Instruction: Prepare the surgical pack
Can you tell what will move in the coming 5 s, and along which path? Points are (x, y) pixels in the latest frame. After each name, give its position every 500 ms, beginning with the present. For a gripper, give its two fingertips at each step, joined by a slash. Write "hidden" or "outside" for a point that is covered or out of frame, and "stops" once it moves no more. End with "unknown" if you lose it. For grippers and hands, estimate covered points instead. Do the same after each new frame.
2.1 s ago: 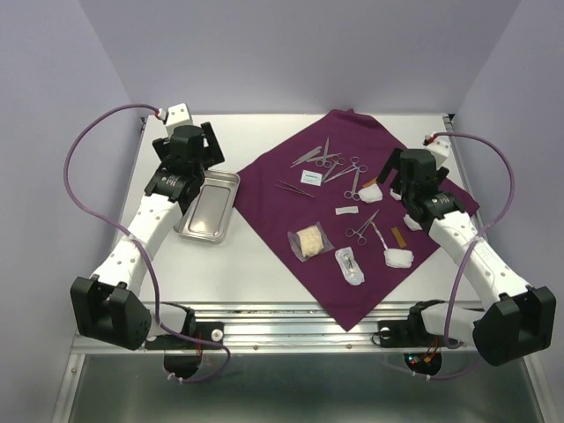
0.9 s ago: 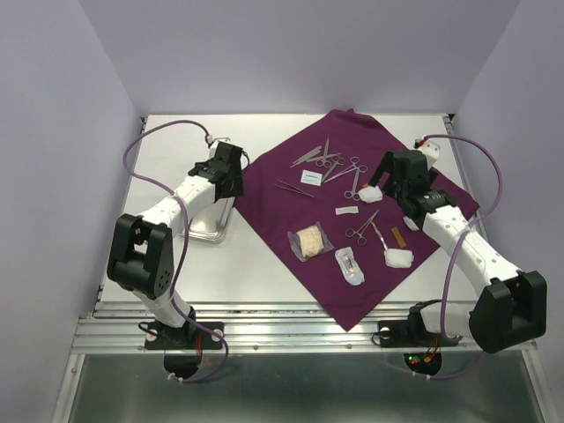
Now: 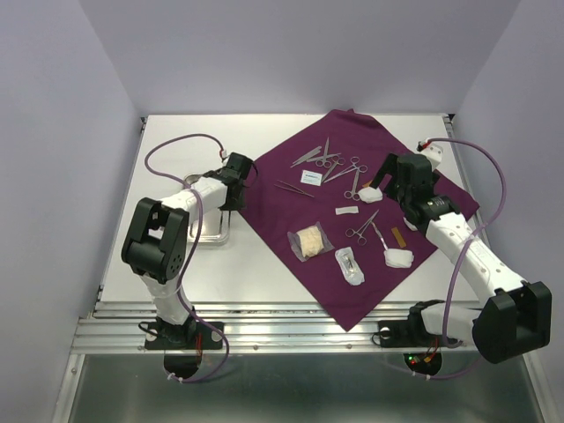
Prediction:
steel tray: (207, 209) (225, 194) (234, 188) (237, 189) (240, 189) stops
left gripper: (225, 210)/(234, 210) (242, 191)/(252, 191) (256, 185)/(268, 183) (267, 187)/(284, 182) (278, 188)/(299, 181) (286, 189)/(308, 181) (290, 190)/(310, 182) (292, 191)/(309, 184) (294, 194)/(308, 188) (296, 197)/(306, 192) (293, 196)/(300, 193)
right gripper: (372, 185)/(390, 197) (372, 185)/(390, 197) (373, 187)/(391, 198) (375, 189)/(393, 201) (377, 192)/(395, 203) (379, 197)/(397, 208) (379, 202)/(398, 212) stops

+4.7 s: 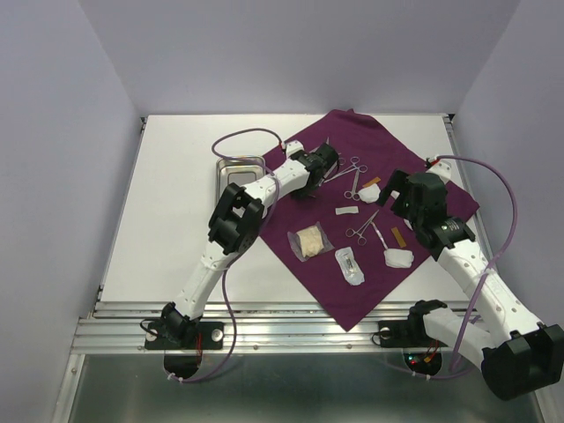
thin steel tweezers: (294, 189) (292, 191) hidden (253, 195) (255, 195) stops
left gripper: (296, 198)/(304, 194) (292, 195)/(297, 192) (288, 187)/(293, 185) (261, 187)/(267, 187) (253, 193)/(260, 193) (254, 191)/(266, 191) (263, 178)/(284, 178) (289, 168)/(313, 171) (279, 167)/(306, 168) (285, 171)/(309, 174) (290, 173)/(313, 175)

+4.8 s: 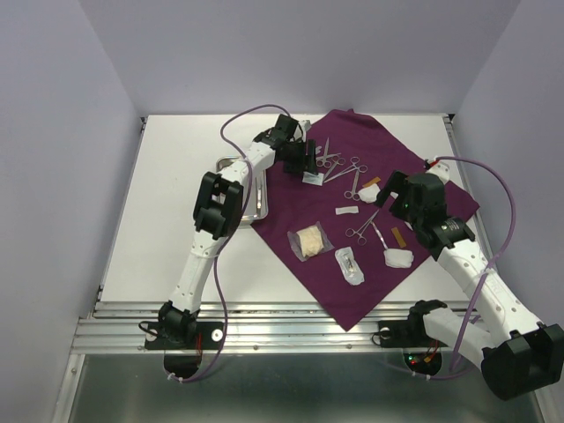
left gripper: (287, 172)/(314, 174) (295, 175)/(313, 177) (300, 177)/(314, 179) (300, 177)/(315, 178) (294, 174)/(310, 175) (295, 174)/(311, 177) (295, 175)/(311, 178) (283, 176)/(302, 178) (282, 176)/(304, 176) (279, 172)/(303, 174) (293, 193)/(309, 174)
right gripper: (376, 204)/(395, 214) (376, 204)/(395, 214) (374, 204)/(393, 214) (355, 196)/(370, 205) (333, 182)/(344, 190) (324, 177)/(333, 185) (323, 178)/(327, 182) (323, 177)/(325, 180) stops

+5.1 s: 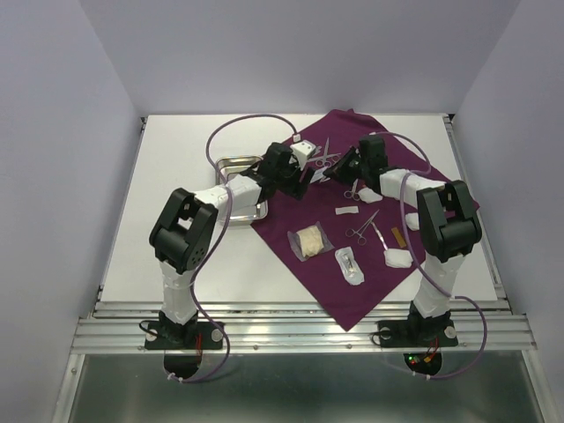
left gripper: (297, 198)/(310, 174) (314, 203)/(331, 181) (316, 206)/(335, 185) (320, 200)/(336, 184) (326, 184)/(335, 177) (328, 180)/(335, 174) (316, 160)/(338, 183) (324, 162)/(340, 177) (330, 164)/(339, 172) (333, 166)/(336, 169) (322, 171)/(326, 174)
right gripper: (323, 173)/(326, 175) (330, 173)/(333, 175) (333, 171)/(336, 174) (334, 169)/(337, 172) (334, 168)/(337, 171) (335, 166)/(337, 169) (336, 165)/(338, 168) (339, 163)/(342, 166) (340, 162)/(343, 165) (339, 157)/(343, 169) (335, 148)/(344, 177)

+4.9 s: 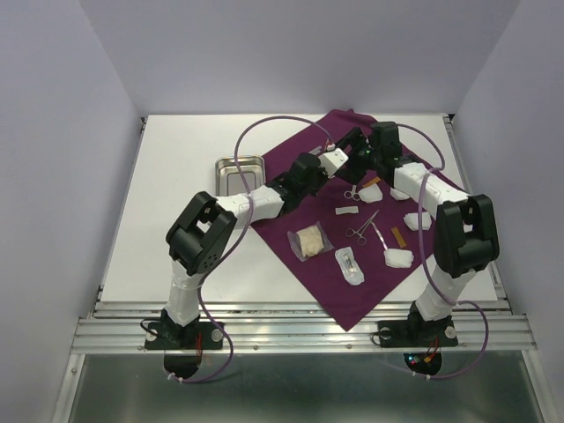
small white labelled packet: hidden hidden hidden (251, 162) (252, 163) (249, 167) (241, 181) (243, 179) (245, 178) (246, 177) hidden
left gripper: (327, 168)/(330, 172) (303, 180)/(308, 181) (259, 173)/(264, 174) (246, 171)/(250, 169) (250, 173)/(254, 170) (248, 175)/(253, 173) (238, 183)/(241, 179) (231, 189)/(246, 167) (256, 168)/(273, 157) (280, 147)/(300, 147) (293, 159)/(309, 164)
right gripper: (335, 147)/(343, 178) (335, 151)/(348, 174) (338, 156)/(353, 178) (339, 160)/(356, 181) (339, 162)/(356, 183) (339, 163)/(356, 183) (339, 163)/(356, 183) (340, 169)/(357, 190) (347, 171)/(365, 188) (354, 174)/(374, 186) (357, 176)/(375, 188)

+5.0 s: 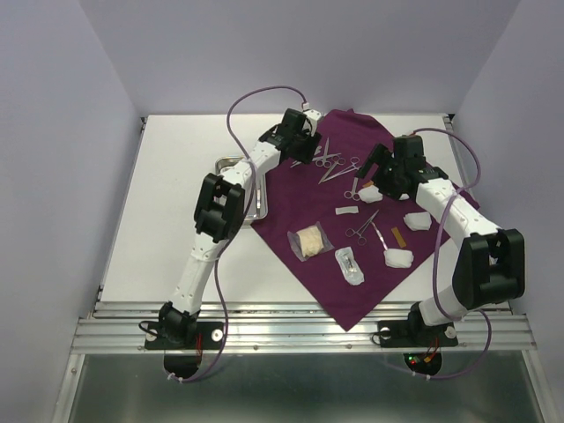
flat steel forceps: (307, 156) (307, 156) (307, 156) (307, 156) (308, 156) (301, 164) (298, 165) (298, 162) (298, 157) (298, 152) (295, 149)
left gripper: (293, 159)/(309, 164) (293, 165)/(308, 168) (293, 165)/(308, 168) (296, 167)/(304, 169) (296, 167)/(302, 168) (290, 175)/(296, 177) (290, 174)/(295, 176) (291, 171)/(296, 173) (289, 167)/(295, 168) (288, 162)/(293, 163) (285, 160)/(290, 160)
right gripper: (357, 176)/(375, 188) (357, 177)/(376, 189) (357, 177)/(376, 189) (357, 178)/(376, 189) (357, 178)/(376, 189) (358, 178)/(376, 189) (359, 178)/(377, 189) (360, 178)/(378, 189) (354, 162)/(373, 175) (349, 146)/(368, 161) (352, 132)/(370, 149)

